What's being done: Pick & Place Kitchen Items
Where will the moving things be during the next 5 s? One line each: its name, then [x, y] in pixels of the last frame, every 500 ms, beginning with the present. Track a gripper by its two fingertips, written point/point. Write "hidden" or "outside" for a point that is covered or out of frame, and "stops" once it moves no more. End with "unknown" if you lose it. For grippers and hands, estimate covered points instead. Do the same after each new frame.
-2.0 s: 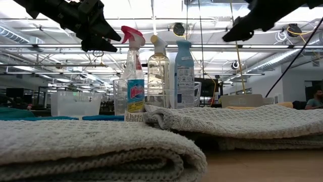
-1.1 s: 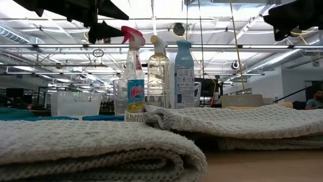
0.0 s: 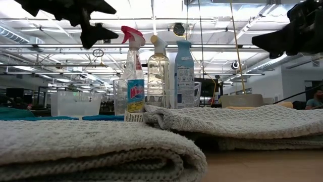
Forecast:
blue sponge: [42, 121] [42, 121] [42, 121] [42, 121] [47, 120] [55, 119] [56, 119] [56, 118] [63, 107] [96, 59] [139, 25]
robot's left gripper: [118, 36]/[116, 13] [116, 33]/[113, 10] [109, 51]/[104, 26] [54, 96]/[24, 76] [42, 138]/[23, 136] [55, 111]/[59, 108] [67, 116]/[66, 114] [65, 130]/[62, 134] [56, 122]/[55, 122] [109, 57]/[109, 57] [158, 22]/[158, 22]
robot's right gripper: [249, 46]/[249, 47] [250, 51]/[250, 51] [250, 47]/[250, 48] [250, 45]/[250, 45] [250, 45]/[250, 45] [250, 45]/[250, 45] [250, 45]/[250, 45] [250, 45]/[250, 45] [251, 30]/[251, 30] [251, 30]/[251, 30] [252, 23]/[251, 24]

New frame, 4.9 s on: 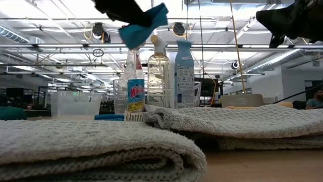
blue sponge: [144, 26] [122, 21] [98, 26] [75, 68] [82, 87] [77, 93] [76, 109] [76, 112] stops
robot's left gripper: [150, 24]/[151, 24] [154, 33]/[155, 33] [100, 22]/[101, 22] [77, 69]/[79, 69] [81, 89]/[83, 89] [76, 92]/[82, 92] [72, 93]/[85, 93] [85, 82]/[96, 79] [103, 58]/[110, 50] [109, 64]/[117, 57] [116, 70]/[124, 63]
robot's right gripper: [252, 23]/[252, 23] [249, 26]/[245, 34] [247, 31]/[242, 39] [245, 32]/[241, 39] [245, 32]/[241, 39] [245, 32]/[241, 40] [245, 33]/[241, 40] [240, 46]/[239, 53] [239, 73]/[243, 76] [255, 108]/[263, 107] [259, 126]/[266, 124]

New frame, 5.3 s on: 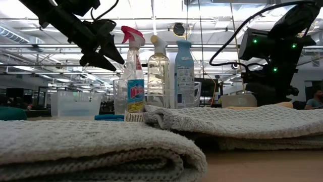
blue sponge: hidden hidden [265, 107] [261, 103] [252, 95] [241, 86] [232, 72] [224, 57] [223, 48] [222, 48] [211, 39]
robot's right gripper: [264, 127]/[269, 125] [267, 125]/[267, 125] [263, 111]/[263, 111] [257, 101]/[257, 101] [246, 94]/[246, 94] [235, 84]/[235, 84] [226, 71]/[226, 71] [220, 55]/[220, 55] [220, 46]/[220, 46] [219, 46]/[219, 46] [208, 41]/[208, 41]

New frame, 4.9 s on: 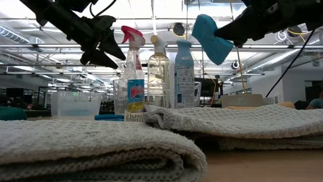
blue sponge: [212, 39] [205, 39] [201, 35] [199, 31] [183, 37] [171, 42] [167, 43] [163, 43] [164, 47] [165, 51] [165, 52]
robot's left gripper: [118, 66]/[125, 58] [123, 58]/[128, 47] [126, 53]/[131, 40] [139, 44]/[141, 27] [143, 39]/[143, 19] [142, 39]/[143, 16] [143, 44]/[146, 23] [158, 36]/[161, 14] [156, 41]/[161, 21] [152, 50]/[159, 33] [152, 51]/[157, 38]
robot's right gripper: [210, 40]/[210, 40] [202, 40]/[202, 40] [199, 34]/[199, 34] [198, 31]/[198, 31] [183, 37]/[183, 37] [164, 54]/[164, 54] [161, 49]/[161, 49] [163, 53]/[163, 53] [165, 54]/[165, 54] stops

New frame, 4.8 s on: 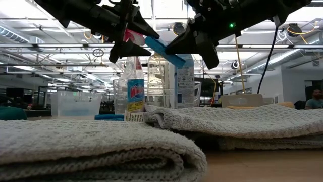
blue sponge: [165, 52] [165, 52] [158, 51] [119, 36] [88, 53] [77, 59] [73, 73] [73, 86] [73, 96] [75, 99] [76, 100]
robot's left gripper: [151, 53]/[158, 37] [154, 46]/[156, 42] [149, 41]/[150, 40] [114, 29]/[114, 28] [83, 43]/[83, 43] [74, 50]/[75, 50] [71, 65]/[71, 65] [69, 83]/[70, 83] [70, 86]/[73, 86] [69, 92]/[72, 92] [69, 92]/[76, 91]
robot's right gripper: [165, 55]/[165, 55] [165, 55]/[165, 55] [163, 49]/[164, 47] [165, 41]/[169, 39] stops

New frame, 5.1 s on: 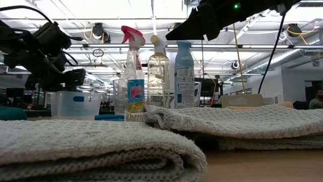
robot's left gripper: [68, 92]/[77, 91] [72, 89]/[85, 88] [90, 86]/[100, 82] [109, 69]/[113, 61] [110, 62]/[107, 49] [108, 26]/[95, 10] [106, 7]/outside [126, 30]/[114, 12] [136, 49]/[129, 35] [136, 53]/[129, 40] [136, 54]/[129, 40]
robot's right gripper: [166, 43]/[169, 40] [166, 43]/[169, 40] [166, 44]/[169, 42] [166, 44]/[169, 41] [166, 44]/[169, 41] [166, 43]/[169, 41] [163, 33]/[167, 31] [162, 40]/[165, 39] [171, 90]/[171, 90] [182, 117]/[182, 114] [202, 121]/[202, 121]

